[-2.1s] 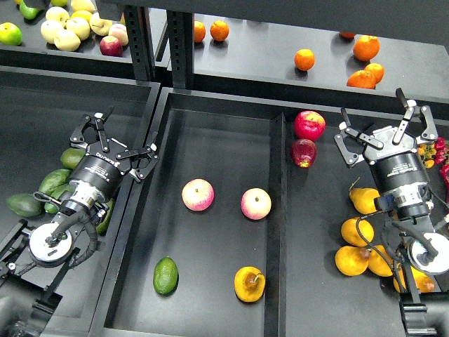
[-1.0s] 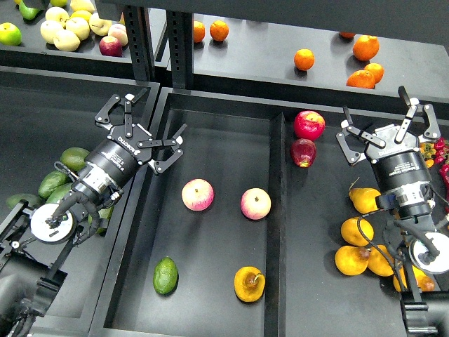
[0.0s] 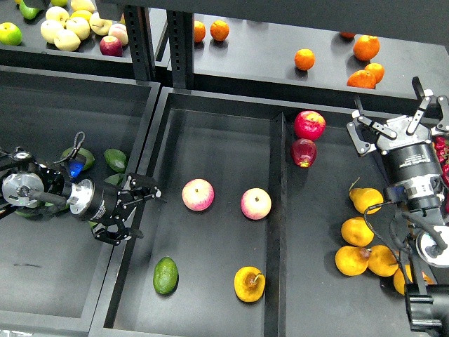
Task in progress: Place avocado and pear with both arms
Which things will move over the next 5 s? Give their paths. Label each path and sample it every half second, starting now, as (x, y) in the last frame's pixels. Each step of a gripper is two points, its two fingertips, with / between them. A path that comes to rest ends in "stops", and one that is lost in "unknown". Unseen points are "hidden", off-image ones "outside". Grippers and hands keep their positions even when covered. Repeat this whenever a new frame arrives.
green avocado: (166, 276) (166, 276) (166, 276) (167, 276) (168, 276) (168, 277) (171, 240) (137, 210) (83, 195) (75, 207) (66, 219)
robot's left gripper: (163, 192)/(145, 227) (181, 239)/(152, 261) (180, 249)/(150, 268) (181, 264)/(151, 282) (177, 266)/(151, 281) (173, 271)/(152, 283) (179, 237)/(160, 250) (129, 186)/(111, 201) (77, 184)/(59, 201) (84, 189)/(60, 212) (90, 159)/(70, 189)

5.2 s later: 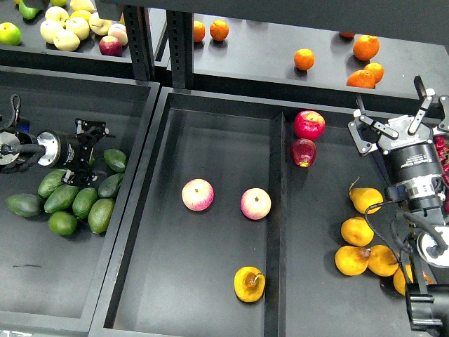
green avocado: (63, 223) (73, 242) (79, 242) (76, 242) stops
robot's left gripper: (108, 140)/(99, 175) (156, 105)/(174, 140) (130, 56)/(165, 85) (122, 45)/(160, 73) (120, 53)/(158, 79) (118, 61)/(156, 87) (119, 65)/(156, 91) (120, 69)/(157, 95) (122, 70)/(158, 96) (125, 72)/(161, 98) (127, 73)/(162, 99)
robot's right gripper: (416, 85)/(363, 100) (412, 81)/(359, 96) (375, 83)/(329, 108) (328, 119)/(312, 161) (307, 177)/(313, 215) (297, 184)/(303, 223) (275, 204)/(287, 240) (280, 240)/(298, 275) (268, 255)/(286, 289) (266, 252)/(282, 286) (258, 249)/(273, 284)

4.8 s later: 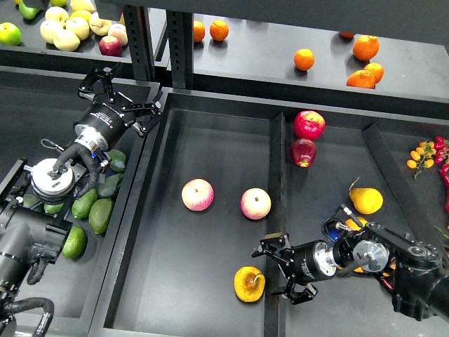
yellow pear: (250, 284) (250, 284) (250, 284) (250, 284) (246, 280) (267, 253) (312, 244) (323, 289) (321, 304) (320, 309) (322, 309)
robot's left gripper: (126, 72)/(162, 99) (129, 75)/(164, 101) (130, 77)/(165, 103) (130, 78)/(165, 105) (130, 82)/(164, 108) (130, 85)/(164, 111) (130, 85)/(164, 111) (130, 84)/(164, 111) (130, 85)/(164, 111) (131, 84)/(165, 110) (130, 77)/(165, 104)
robot's right gripper: (258, 250)/(273, 285) (257, 262)/(268, 298) (259, 253)/(266, 278) (263, 266)/(265, 275) (257, 272)/(257, 273) (278, 240)/(278, 241) (331, 236)/(331, 238) (341, 295)/(341, 297) (347, 261)/(351, 301) (379, 198)/(373, 237) (358, 139)/(336, 173)

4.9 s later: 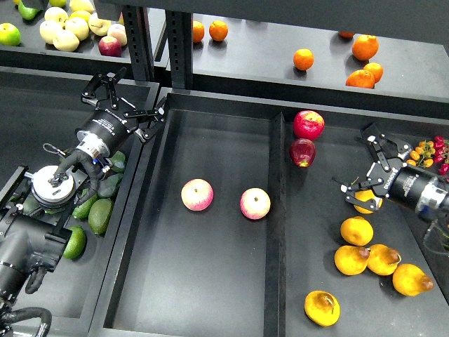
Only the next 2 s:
robot's left gripper: (130, 79)/(165, 106) (128, 68)/(165, 95) (122, 71)/(160, 97) (129, 80)/(165, 106) (134, 71)/(170, 99)
robot's right gripper: (367, 147)/(348, 183) (330, 133)/(299, 154) (359, 115)/(322, 124) (362, 91)/(322, 108) (359, 93)/(320, 112)

